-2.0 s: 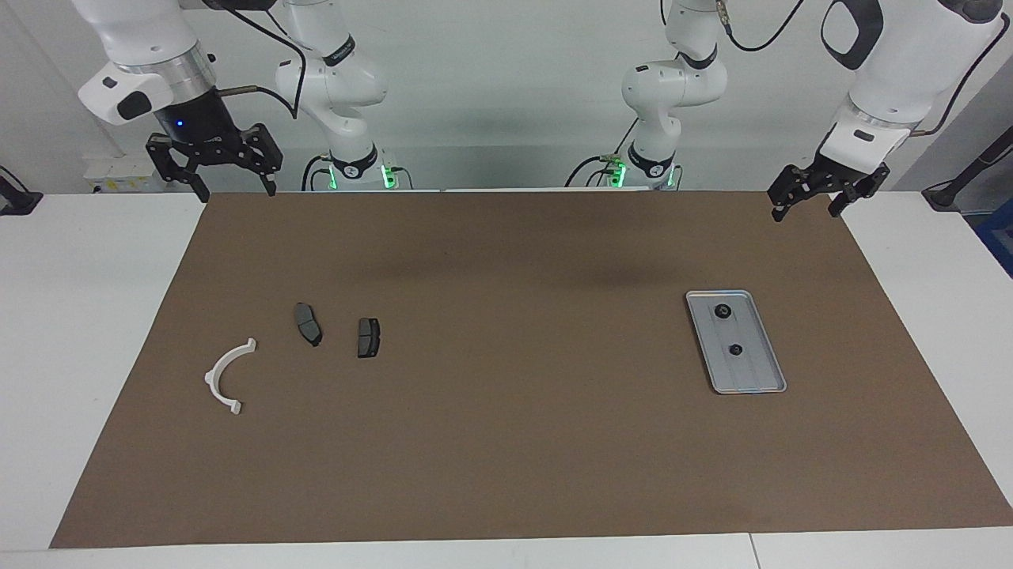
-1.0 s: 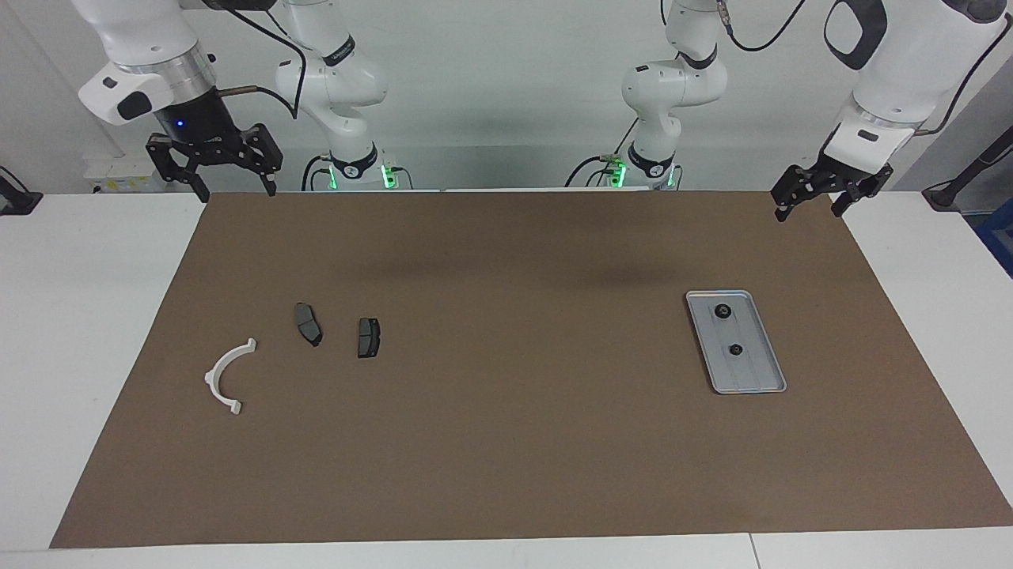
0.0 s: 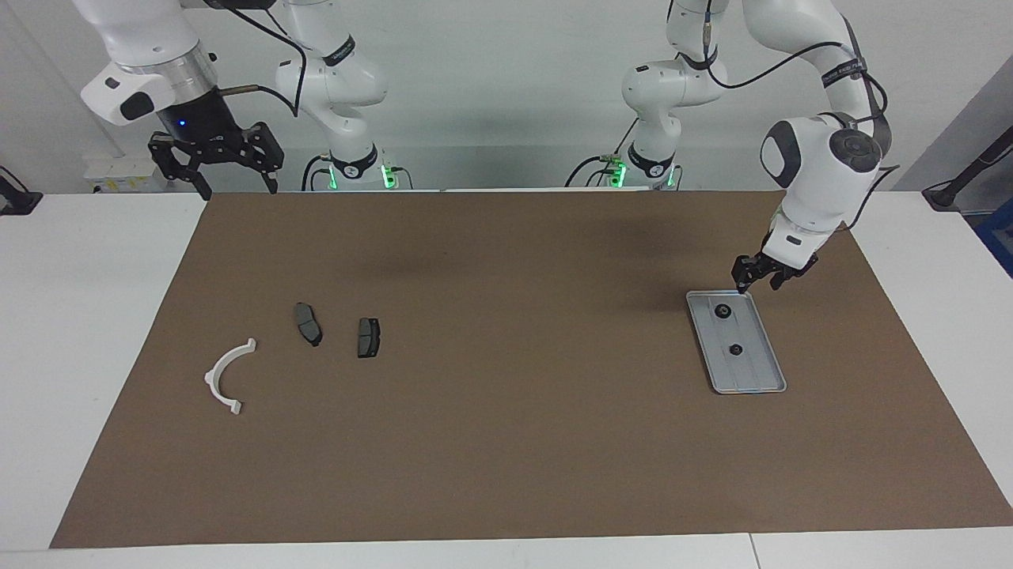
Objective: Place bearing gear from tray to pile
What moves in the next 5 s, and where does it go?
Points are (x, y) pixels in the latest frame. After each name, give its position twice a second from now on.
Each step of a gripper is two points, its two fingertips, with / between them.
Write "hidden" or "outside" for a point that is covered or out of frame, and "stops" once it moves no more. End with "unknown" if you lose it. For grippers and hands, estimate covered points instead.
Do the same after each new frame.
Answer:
larger black bearing gear: (722, 311) (722, 311) (722, 311) (722, 311) (722, 311) (722, 311) (720, 312) (614, 321) (560, 334) (549, 335) (551, 335)
robot's left gripper: (744, 289)/(779, 283) (731, 305)/(751, 300) (724, 312)/(743, 307) (721, 316)/(742, 310) (720, 316)/(740, 311) (719, 315)/(736, 310) (718, 317)/(732, 313) (623, 327)/(636, 321) (557, 344)/(569, 338) (549, 343)/(562, 336) (549, 345)/(570, 334)
robot's right gripper: (210, 196)/(271, 190) (212, 196)/(273, 189) (217, 195)/(278, 189) (223, 194)/(284, 187) (224, 196)/(284, 184) (249, 206)/(308, 198) (302, 257)/(356, 251) (349, 286)/(399, 286) (369, 307)/(417, 307) (377, 306)/(423, 310) (383, 307)/(429, 311)

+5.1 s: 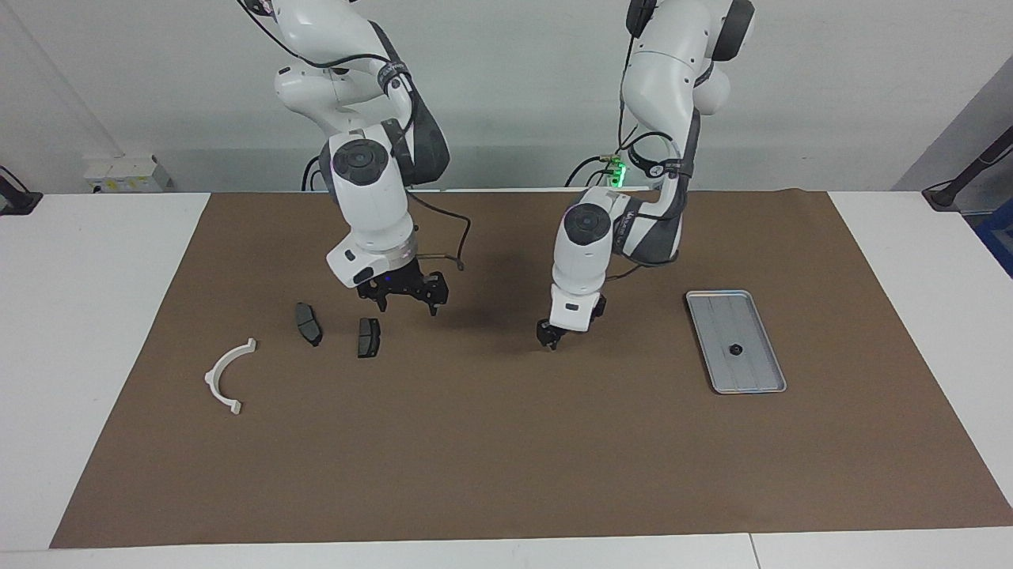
robot's left gripper: (552, 348)/(578, 333) (668, 336)/(706, 318) (737, 342)/(771, 333) (742, 357)/(763, 351) (742, 356)/(763, 350) (742, 356)/(762, 350) (738, 356)/(757, 350) stops
robot's right gripper: (386, 308)/(432, 312) (424, 309)/(467, 318) (489, 315)/(529, 330) (521, 327)/(561, 345) (535, 321)/(575, 338) (536, 322)/(575, 338) (535, 320)/(571, 336) (542, 325)/(567, 335) (543, 327)/(567, 337) (542, 334)/(566, 344) (549, 339)/(566, 345)

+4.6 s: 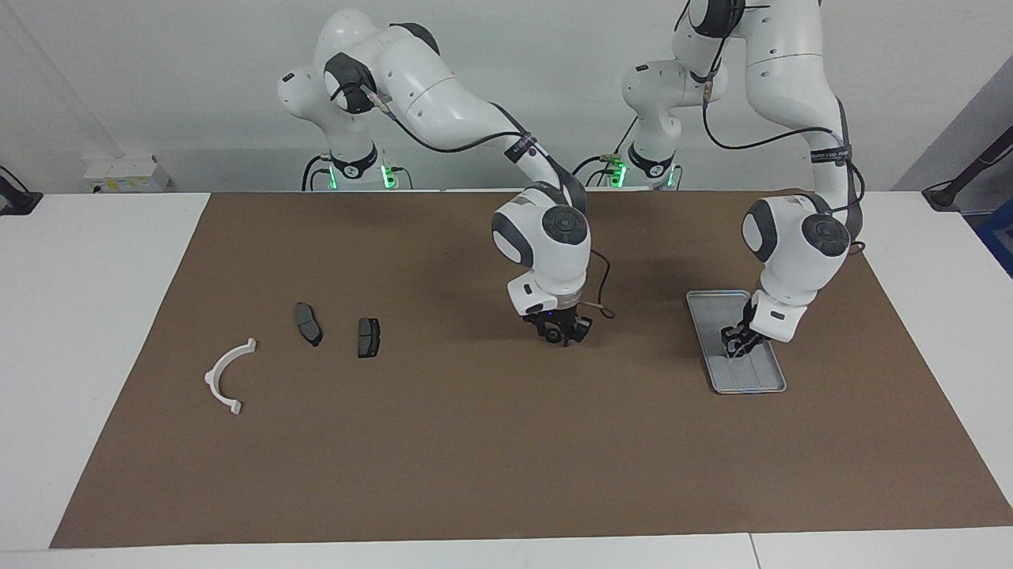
larger black bearing gear: (552, 335) (555, 335) (529, 341) (469, 340) (385, 344) (334, 374) (324, 401) (327, 412) stops
smaller black bearing gear: (736, 349) (736, 349) (736, 349) (728, 349) (671, 345) (573, 342) (537, 345) (540, 348) stops
robot's left gripper: (735, 354)/(750, 349) (735, 355)/(751, 350) (735, 355)/(751, 350) (737, 354)/(747, 351) (687, 354)/(696, 350) (552, 337)/(561, 332) (543, 355)/(552, 349) (544, 356)/(554, 350) (566, 362)/(594, 341) (715, 290)/(754, 268) (777, 228)/(821, 212)
robot's right gripper: (542, 335)/(566, 344) (549, 339)/(566, 345) (532, 337)/(547, 343) (474, 338)/(492, 341) (368, 347)/(389, 345) (324, 378)/(344, 375) (317, 407)/(336, 403) (323, 417)/(341, 414) (320, 416)/(346, 412) (343, 363)/(393, 359) (340, 355)/(392, 345)

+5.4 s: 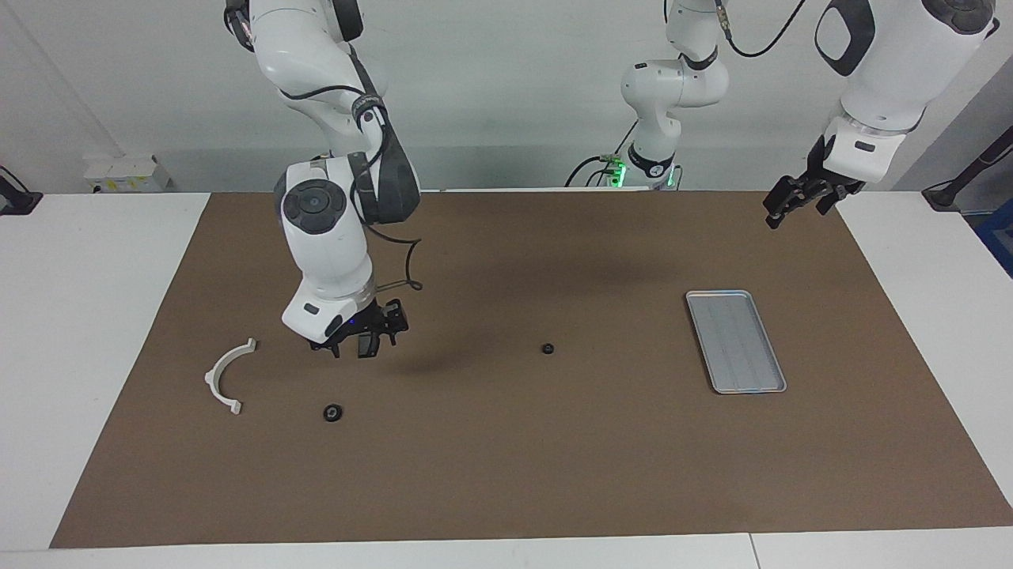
smaller black bearing gear: (548, 348) (548, 348) (548, 348) (548, 348) (548, 348) (548, 348) (548, 348) (548, 348) (543, 349) (476, 341) (370, 342)
robot's right gripper: (338, 352)/(389, 339) (353, 347)/(400, 338) (451, 309)/(496, 318) (510, 320)/(550, 337) (530, 326)/(567, 345) (528, 336)/(565, 354) (529, 342)/(562, 357) (542, 349)/(555, 355) (538, 349)/(549, 354) (471, 338)/(484, 342) (344, 345)/(358, 346)

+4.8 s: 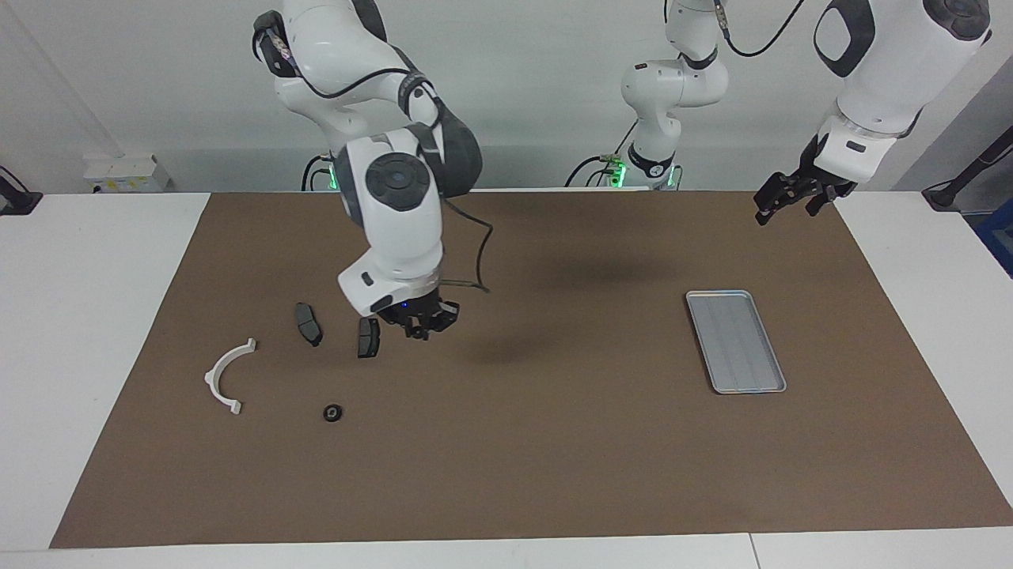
smaller black bearing gear: (418, 333) (321, 352) (275, 390) (278, 404) (280, 413) stops
robot's right gripper: (410, 333)/(424, 336) (295, 358)/(310, 358) (269, 393)/(283, 392) (275, 414)/(288, 413) (277, 415)/(290, 414) (265, 414)/(306, 411) (244, 367)/(299, 362) (230, 291)/(291, 286) (226, 242)/(288, 237) (220, 223)/(280, 219) (220, 219)/(280, 214)

